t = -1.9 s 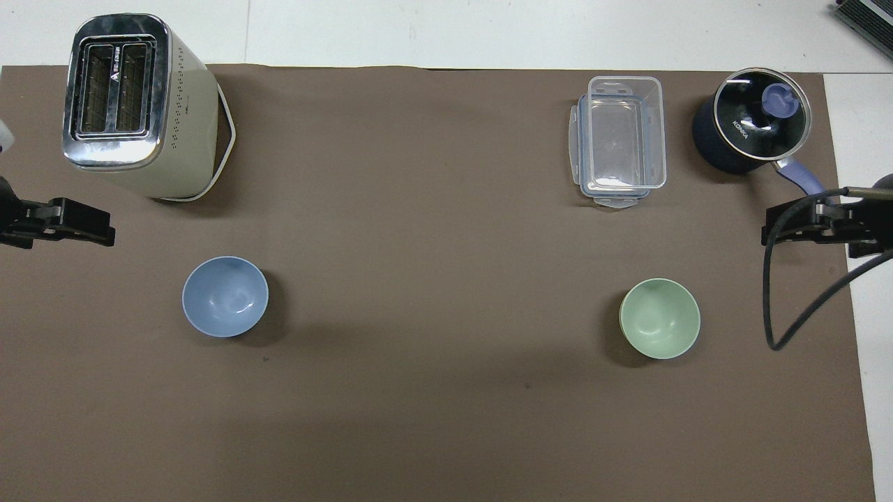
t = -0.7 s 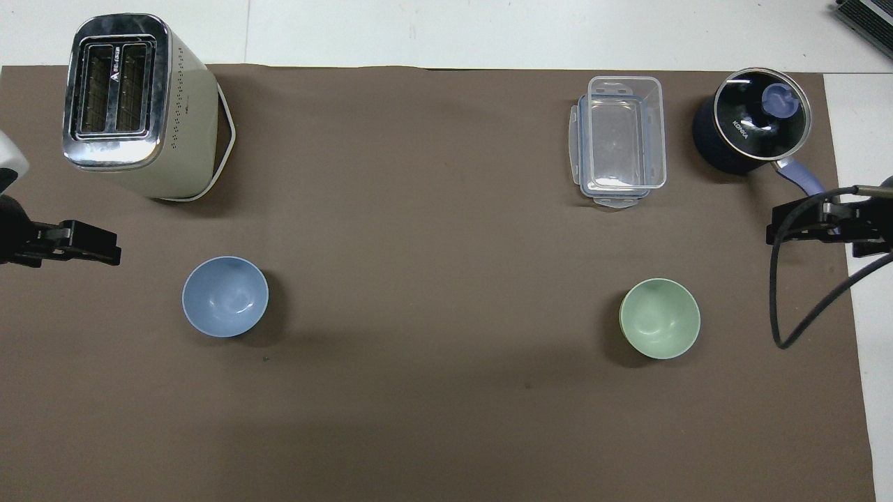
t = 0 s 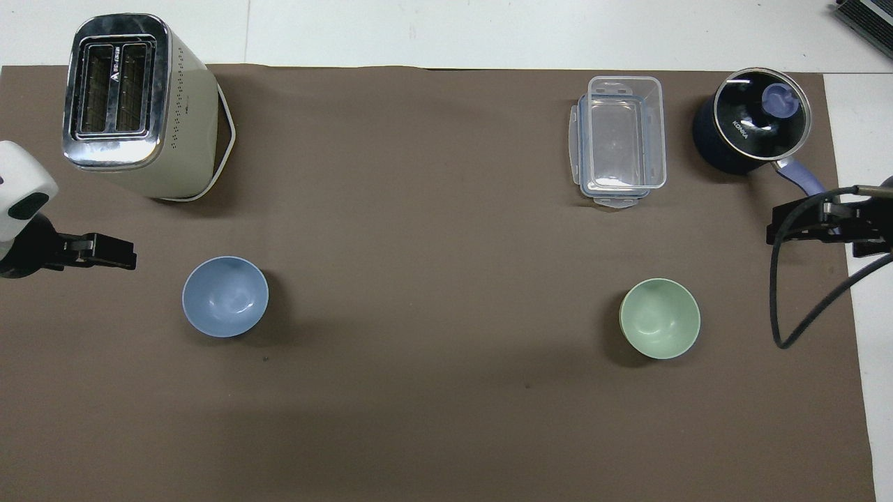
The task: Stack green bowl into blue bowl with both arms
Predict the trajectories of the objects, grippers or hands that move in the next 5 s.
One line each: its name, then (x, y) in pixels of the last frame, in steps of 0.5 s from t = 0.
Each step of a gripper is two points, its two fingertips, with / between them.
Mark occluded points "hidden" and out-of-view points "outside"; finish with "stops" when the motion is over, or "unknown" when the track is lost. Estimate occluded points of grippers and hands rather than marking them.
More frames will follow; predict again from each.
blue bowl: (225, 296) (225, 296) (225, 296) (225, 296) (225, 296) (225, 296) (214, 282) (194, 273) (179, 263) (273, 267) (362, 276)
robot's left gripper: (131, 261)/(64, 263) (165, 272)/(104, 273) (196, 283)/(141, 283) (219, 298)/(168, 297) (225, 302)/(187, 302) (210, 294)/(201, 294) (187, 283)/(181, 283) (145, 268)/(137, 268) (159, 266)/(151, 266) (243, 269)/(236, 270) (337, 278)/(330, 278)

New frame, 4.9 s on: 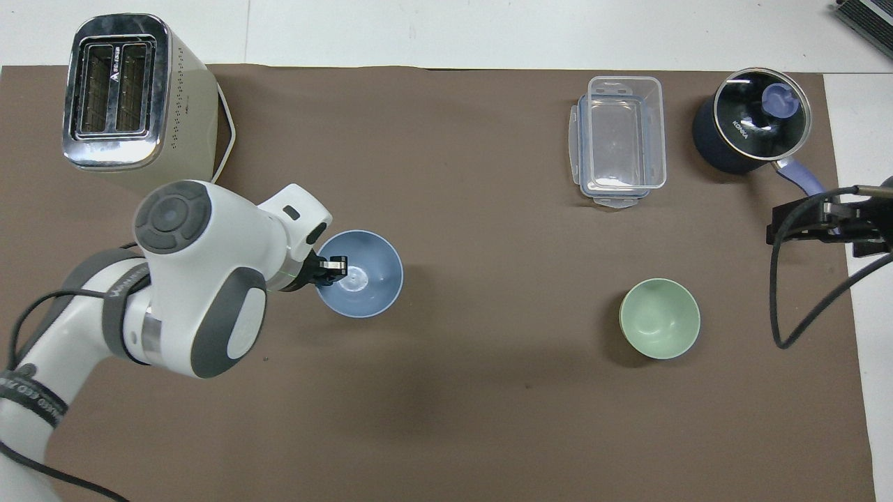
blue bowl: (359, 273) (395, 297) (422, 317) (430, 325) stops
robot's left gripper: (330, 276)/(323, 276) (387, 309)/(381, 310) (416, 320)/(402, 320) (396, 283)/(345, 290) (319, 240)/(265, 250) (208, 215)/(151, 223) (129, 212)/(60, 216) (92, 216)/(16, 222) stops
robot's right gripper: (855, 246)/(773, 235) (856, 246)/(774, 235) (864, 247)/(781, 234) (864, 247)/(781, 234) (864, 247)/(781, 234) (860, 251)/(779, 238) (847, 273)/(770, 262) (810, 289)/(742, 282) (766, 309)/(710, 306) (739, 311)/(688, 309) (716, 315)/(669, 316)

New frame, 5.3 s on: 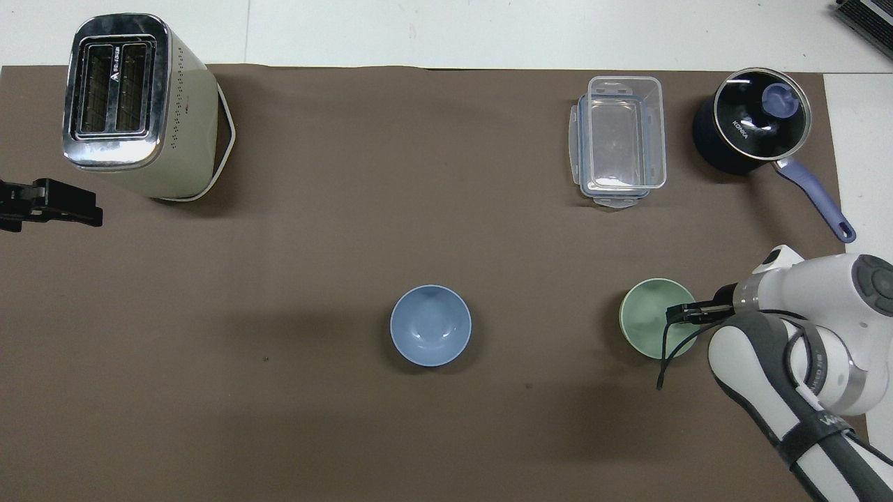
green bowl: (660, 318) (656, 318) (653, 310) (606, 303) (475, 314) (443, 319) (433, 324) stops
robot's right gripper: (707, 315)/(670, 317) (685, 314)/(680, 314) (668, 303)/(666, 303) (587, 302)/(585, 302) (503, 318)/(501, 318) (478, 322)/(475, 321) (475, 326)/(473, 326) (475, 325)/(473, 325) (475, 326)/(472, 326) (475, 325)/(470, 325) (476, 326)/(457, 325)

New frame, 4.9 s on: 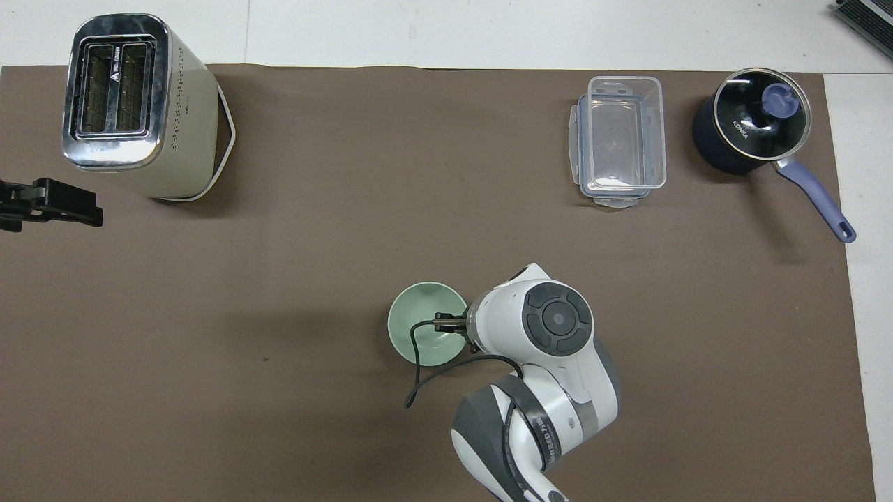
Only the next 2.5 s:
robot's right gripper: (474, 326)/(459, 325) (498, 316)/(447, 311) (609, 270)/(552, 257) (754, 234)/(689, 215) (849, 228)/(771, 210) (854, 223)/(773, 207)

